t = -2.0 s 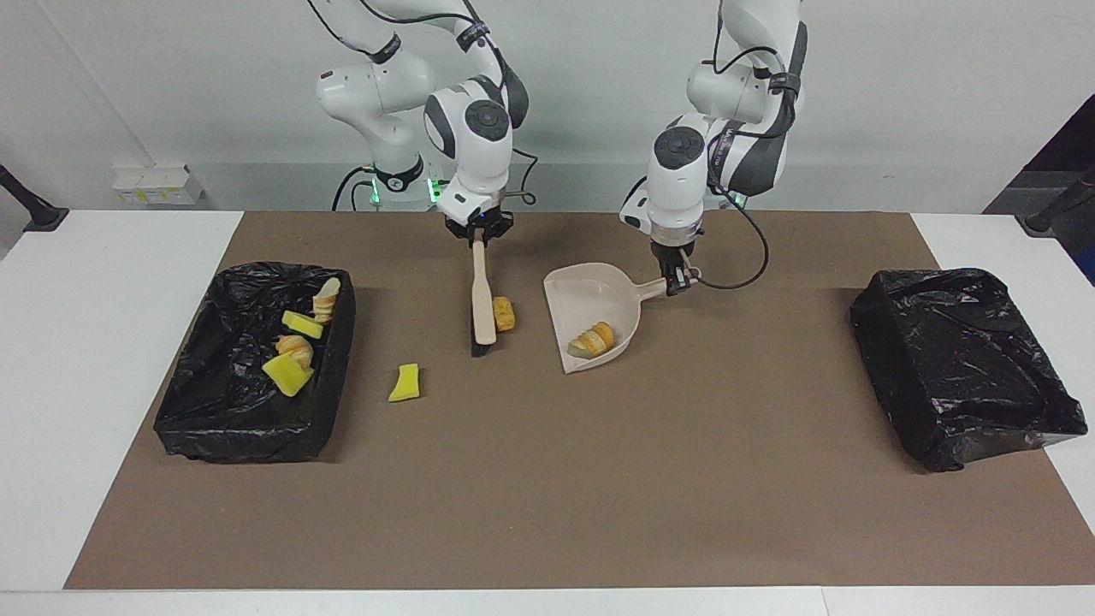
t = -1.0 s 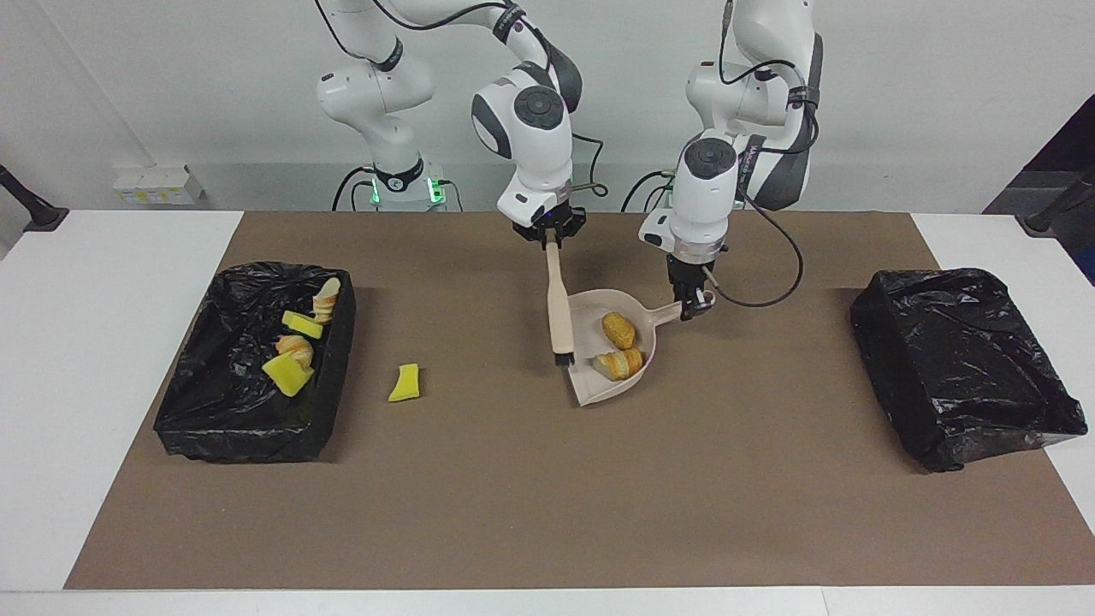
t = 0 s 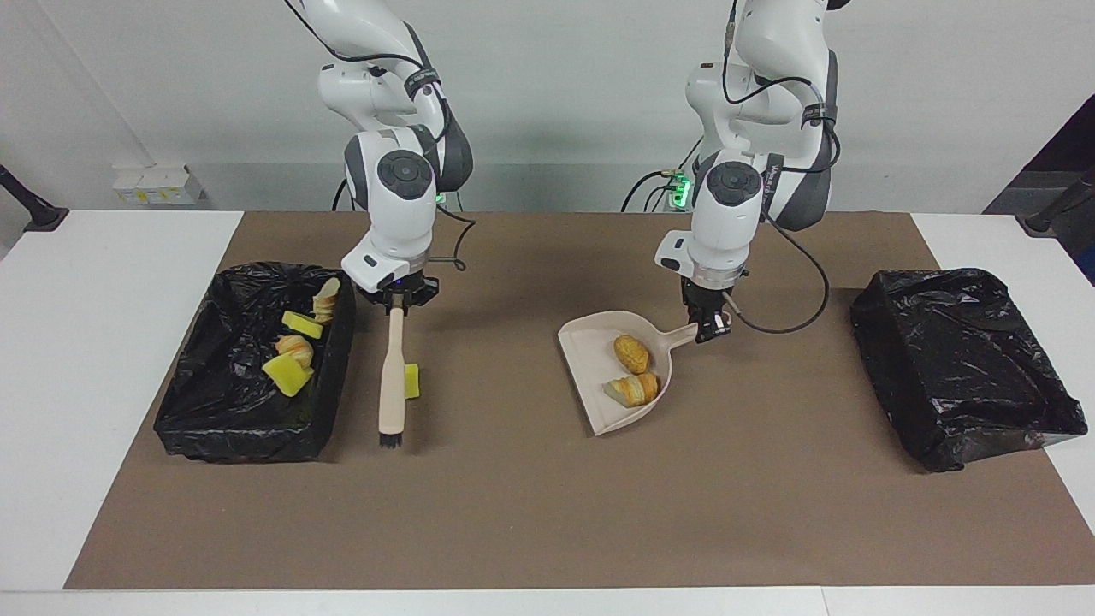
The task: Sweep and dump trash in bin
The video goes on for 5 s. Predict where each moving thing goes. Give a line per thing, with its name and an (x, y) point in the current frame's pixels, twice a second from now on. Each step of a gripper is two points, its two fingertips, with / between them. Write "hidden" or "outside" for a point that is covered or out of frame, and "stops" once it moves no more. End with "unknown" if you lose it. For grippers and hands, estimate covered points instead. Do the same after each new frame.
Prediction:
wooden-handled brush: (392, 373) (373, 372) (466, 341) (527, 314) (567, 291) (580, 291) (577, 291) (582, 279) (587, 267) (601, 249) (601, 252)
beige dustpan: (618, 366) (612, 364) (606, 357) (602, 346) (592, 346) (600, 354) (629, 367) (682, 373) (732, 378) (881, 351) (946, 332)
golden bread roll: (631, 354) (626, 350) (618, 343) (612, 333) (606, 335) (616, 344) (641, 355) (695, 362) (746, 368) (891, 342) (959, 325)
striped croissant piece: (633, 390) (628, 386) (620, 378) (612, 368) (601, 368) (610, 376) (637, 393) (693, 401) (744, 409) (894, 382) (961, 362)
yellow sponge piece: (405, 383) (405, 383) (491, 351) (542, 324) (585, 308) (587, 325) (605, 335) (656, 338) (703, 341) (845, 315) (908, 299)
robot's left gripper: (693, 329)/(701, 341) (682, 325)/(688, 337) (679, 319)/(686, 331) (671, 307)/(677, 319) (664, 315)/(669, 328) (675, 325)/(681, 337) (705, 339)/(712, 352) (790, 346)/(798, 361) (883, 343)/(893, 359) (984, 319)/(996, 333) (1087, 295)/outside
robot's right gripper: (380, 313)/(394, 314) (379, 308)/(393, 308) (480, 279)/(492, 278) (532, 249)/(544, 249) (564, 234)/(576, 233) (573, 233)/(586, 232) (570, 233)/(583, 232) (567, 222)/(580, 220) (589, 206)/(600, 205) stops

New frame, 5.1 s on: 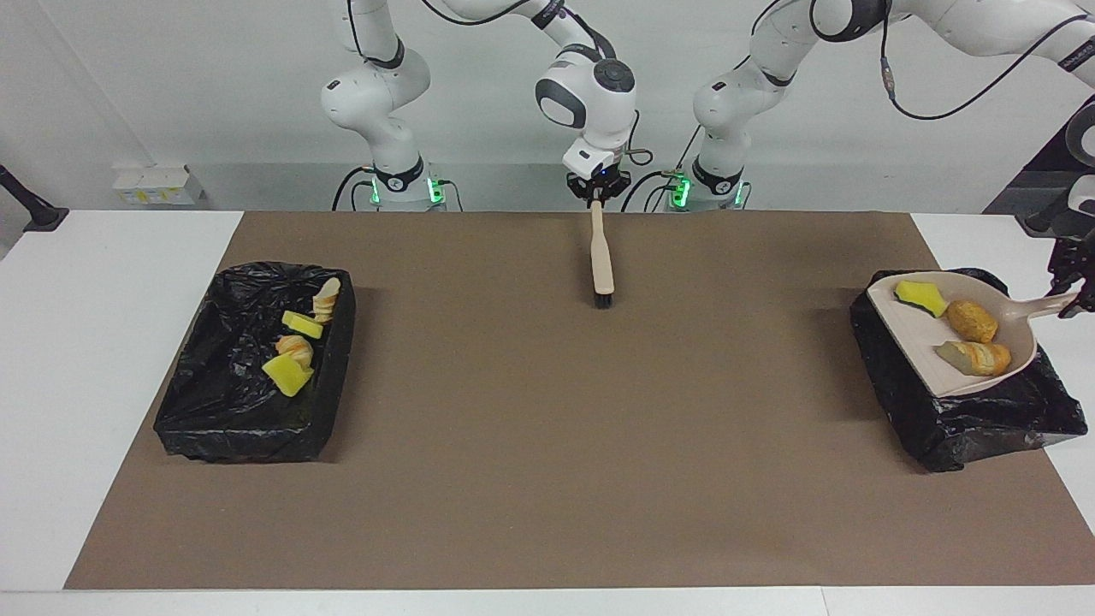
beige dustpan: (958, 329) (1011, 329) (1060, 298) (1064, 296) (1001, 316) (860, 366) (772, 402) (685, 415) (645, 413) (623, 410) (618, 409)
golden bread roll: (972, 322) (1019, 317) (939, 347) (937, 348) (936, 349) hidden (936, 349) stops
striped croissant piece: (974, 358) (1019, 356) (976, 381) stops
yellow sponge piece: (920, 296) (970, 294) (948, 311) (948, 311) (948, 311) hidden (948, 311) stops
robot's left gripper: outside outside outside outside (1083, 272)/outside (944, 306)/(960, 320) (794, 328)/(811, 338) (666, 335)/(683, 337) (606, 335)/(622, 333) (607, 333)/(623, 334) (612, 338)/(647, 338)
robot's right gripper: (589, 208)/(600, 208) (582, 212)/(611, 212) (580, 233)/(624, 234) (537, 238)/(585, 239) (433, 227)/(486, 228) (371, 217)/(430, 223) (340, 217)/(403, 223) (331, 214)/(394, 219) (311, 209)/(373, 217) (296, 210)/(358, 218) (299, 211)/(361, 218)

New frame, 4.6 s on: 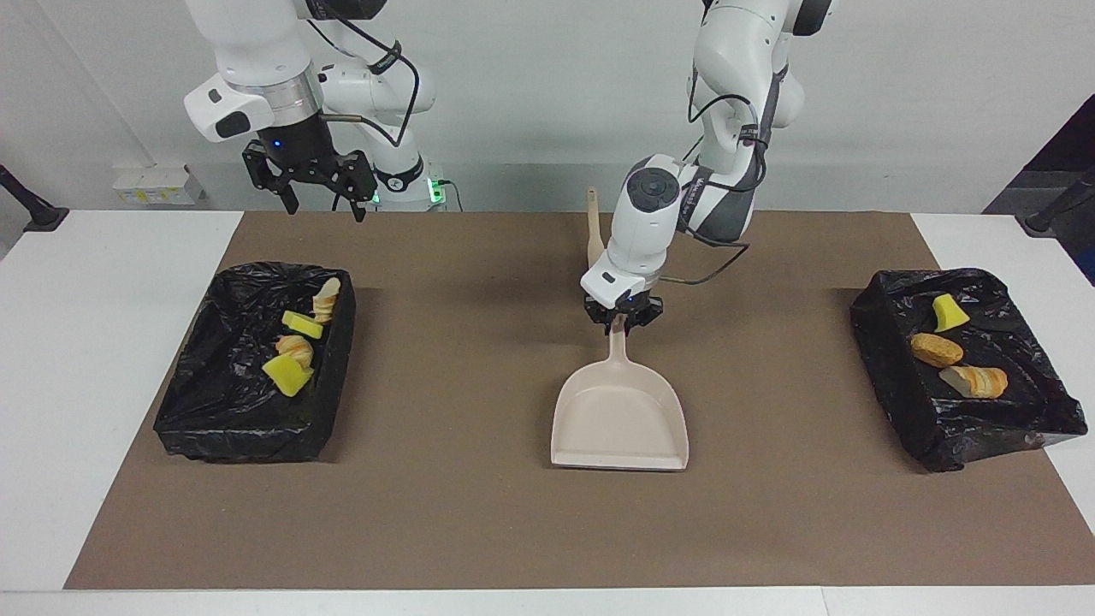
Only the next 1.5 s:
robot's left gripper: (607, 333)/(624, 334) (623, 343)/(665, 343) (741, 346)/(795, 347) (809, 265)/(869, 272)

